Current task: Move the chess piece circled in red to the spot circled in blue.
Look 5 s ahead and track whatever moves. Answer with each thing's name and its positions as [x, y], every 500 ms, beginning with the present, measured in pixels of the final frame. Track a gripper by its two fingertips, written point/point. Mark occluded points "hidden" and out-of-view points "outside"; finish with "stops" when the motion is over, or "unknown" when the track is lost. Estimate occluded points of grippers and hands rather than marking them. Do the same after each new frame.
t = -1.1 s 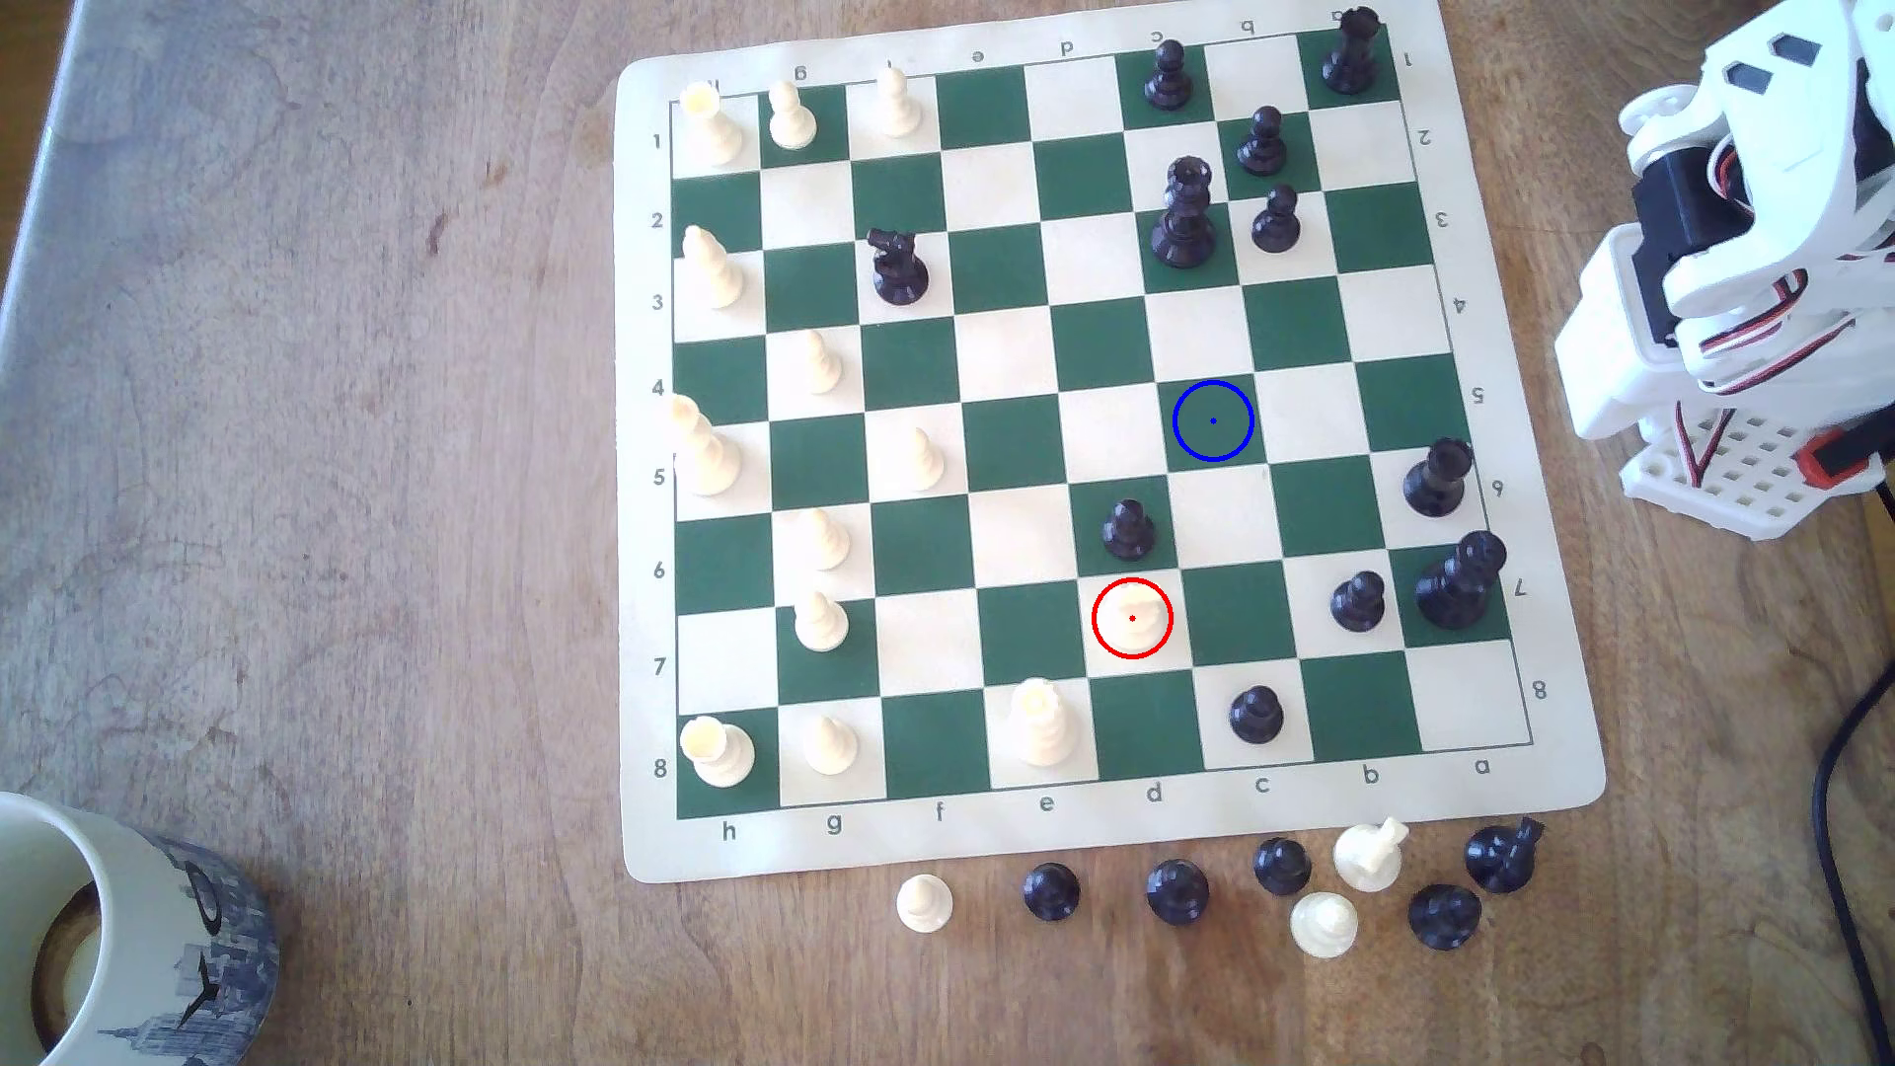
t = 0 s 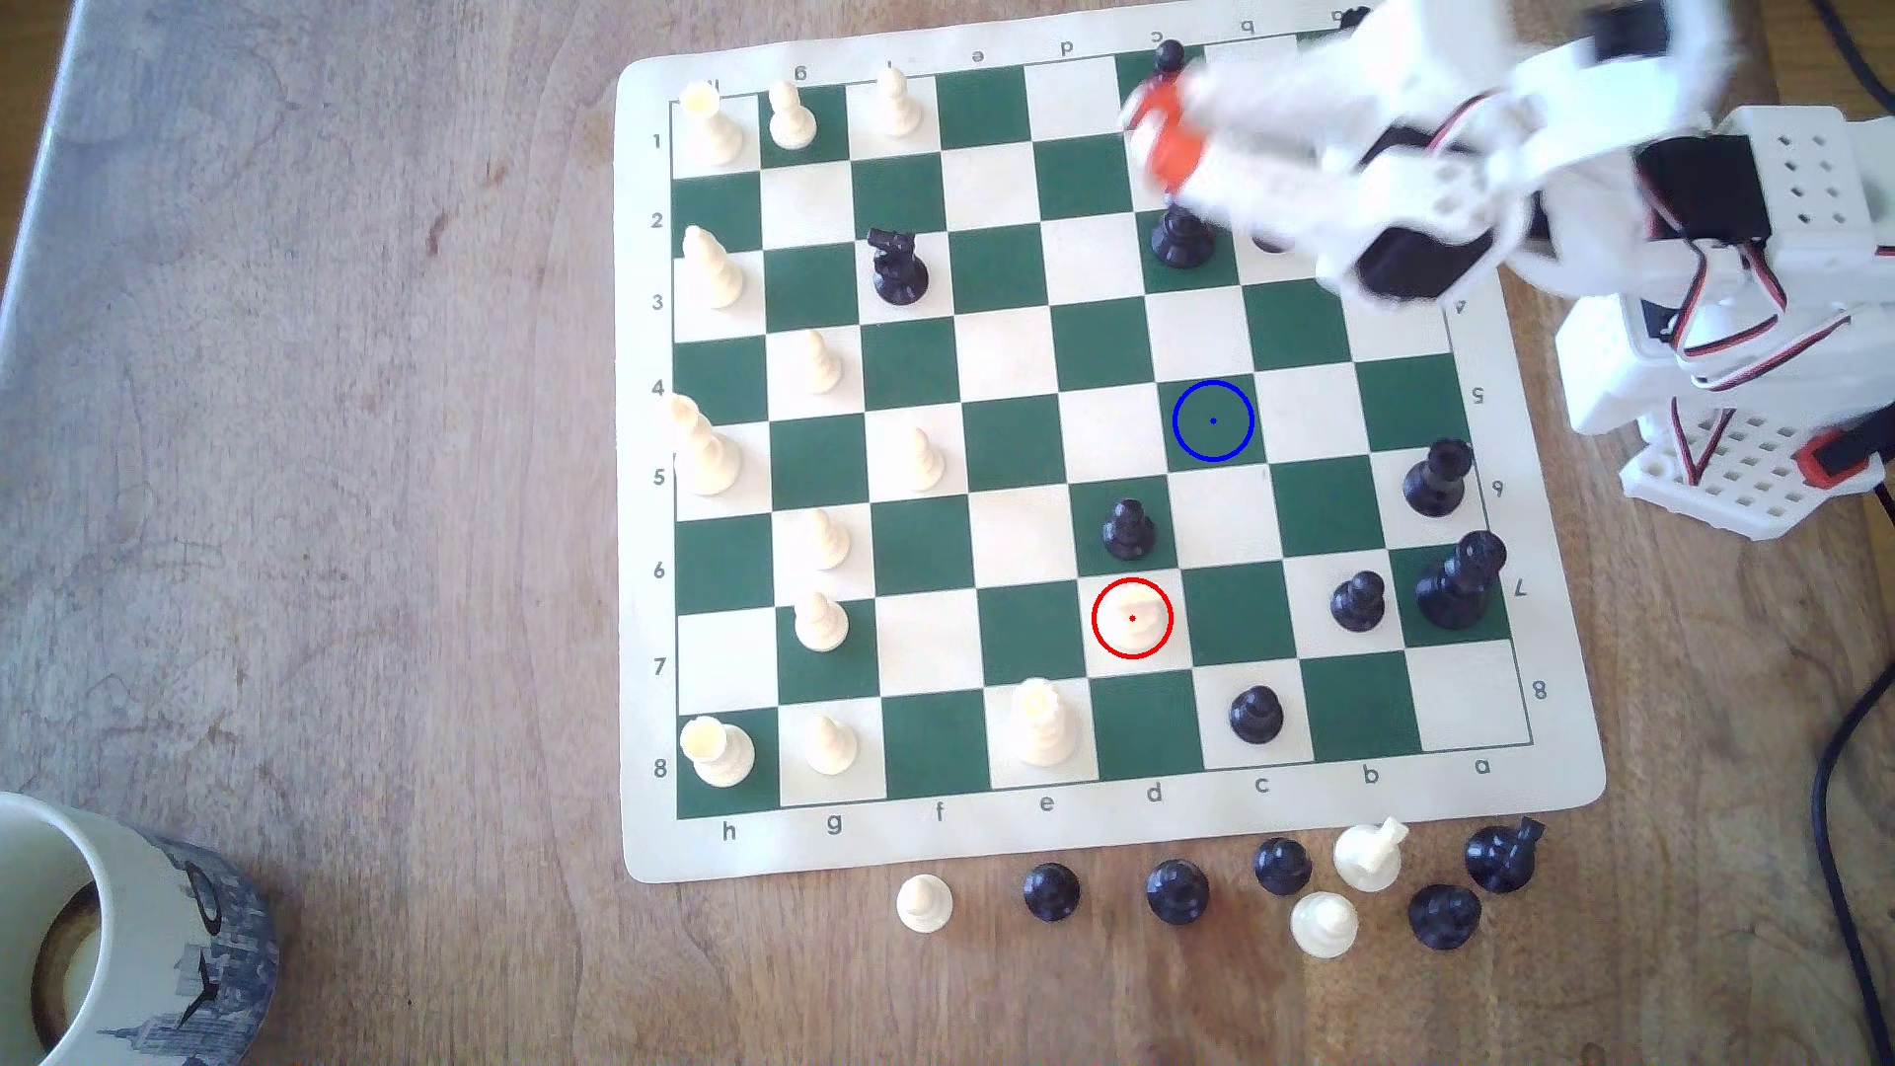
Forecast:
white chess piece: [1134, 619] [1134, 619] [1134, 619] [1134, 619] [1134, 619] [1134, 619] [1132, 619] [1090, 546] [1125, 432] [1195, 402] [1216, 413]
gripper: [1151, 107]/[1152, 108] [1151, 328]/[1151, 329] [1151, 452]/[1159, 480] [1148, 548]/[1162, 586] [1125, 585]/[1142, 634] [1115, 601]/[1134, 649] [1114, 605]/[1119, 620] [1067, 587]/[1070, 595] [1109, 371]/[1110, 379] [1195, 382]/[1196, 389] [1192, 381]/[1192, 388]

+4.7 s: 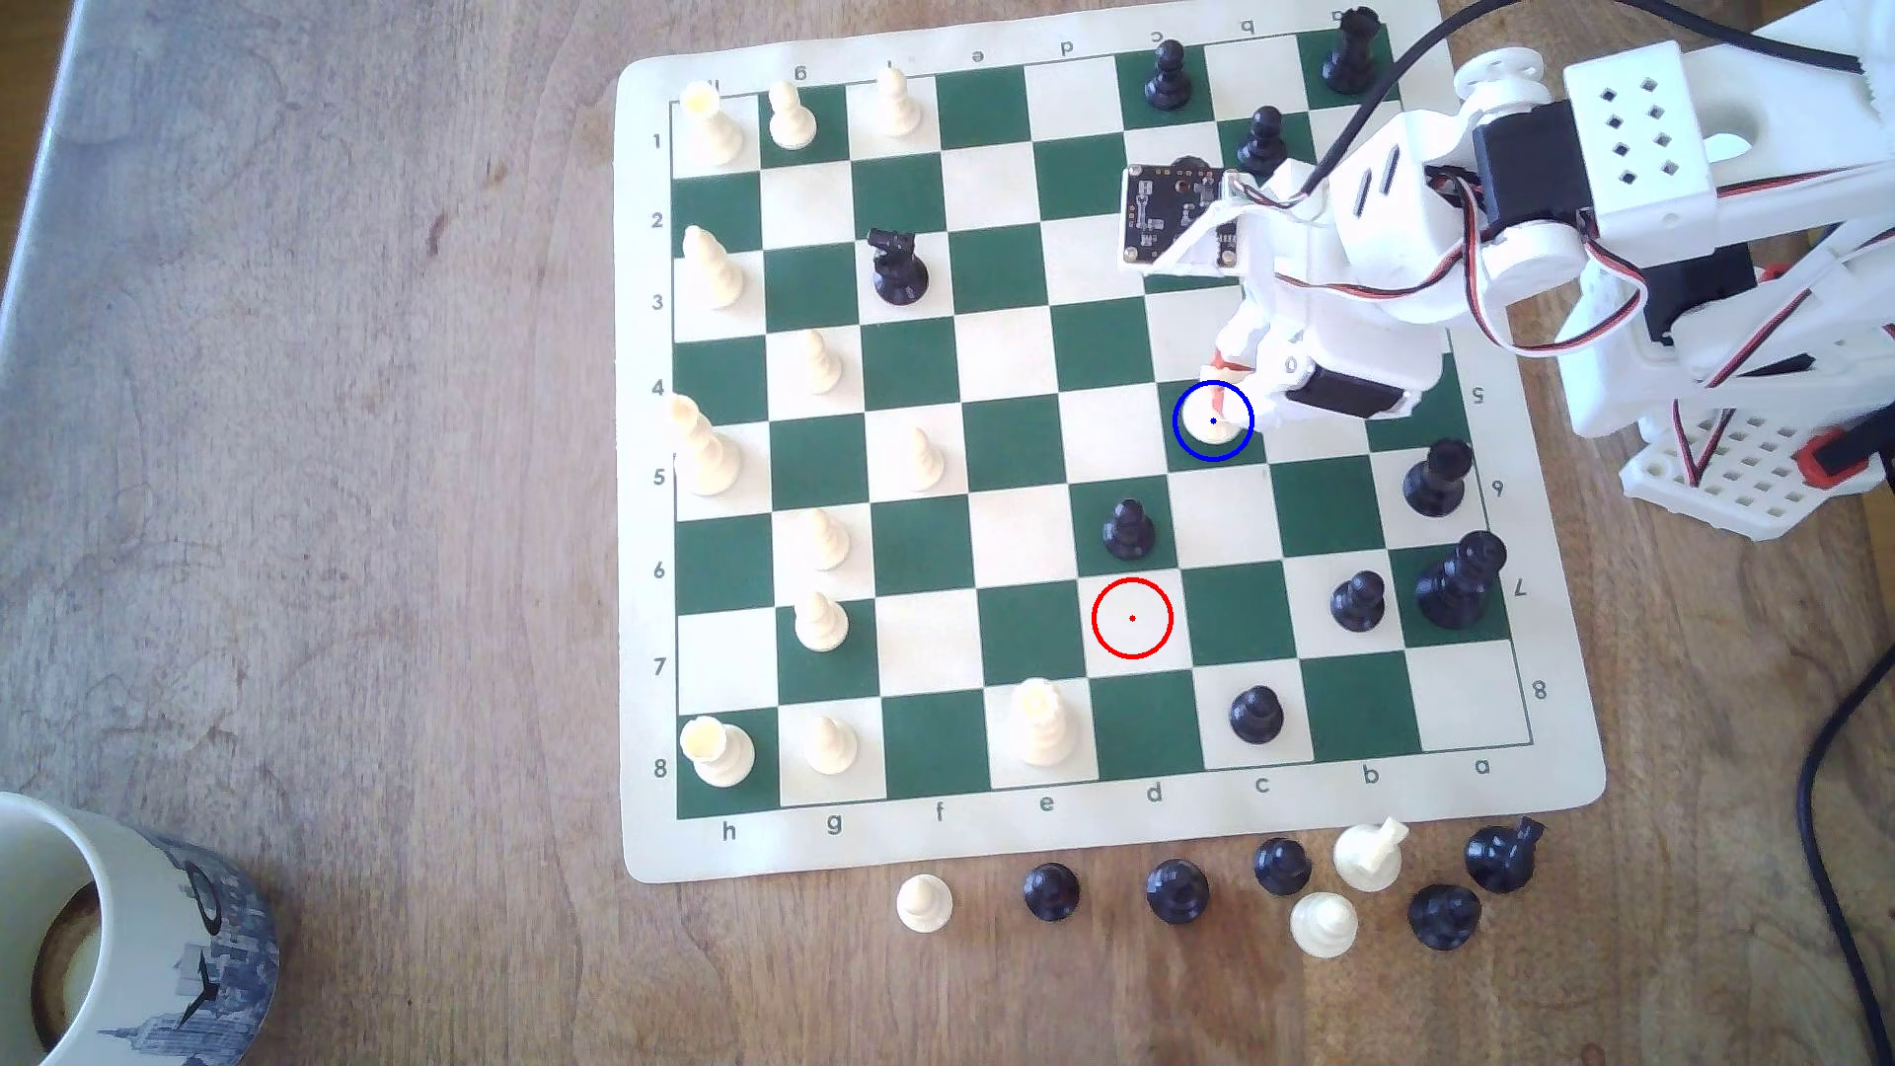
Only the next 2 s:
gripper: [1199, 388]/[1200, 395] [1202, 393]/[1203, 401] [1200, 402]/[1201, 409] [1168, 358]/[1172, 411] [989, 192]/[989, 224]

